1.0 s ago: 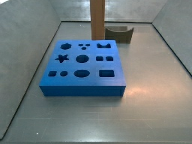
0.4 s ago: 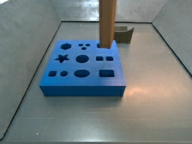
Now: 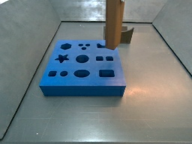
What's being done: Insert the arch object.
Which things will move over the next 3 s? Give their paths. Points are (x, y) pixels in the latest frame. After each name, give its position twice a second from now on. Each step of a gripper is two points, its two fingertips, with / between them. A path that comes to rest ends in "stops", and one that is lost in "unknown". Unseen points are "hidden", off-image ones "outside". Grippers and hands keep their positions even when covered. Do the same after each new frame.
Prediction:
brown arch peg: (114, 19) (120, 20) (119, 21) (113, 22) (105, 23) (105, 27) (107, 31)
gripper: outside (130, 4)/(118, 2) (126, 7)/(118, 3) (116, 11)/(112, 7) (105, 14)/(104, 9) (108, 15)/(108, 10) (109, 21)/(109, 16)

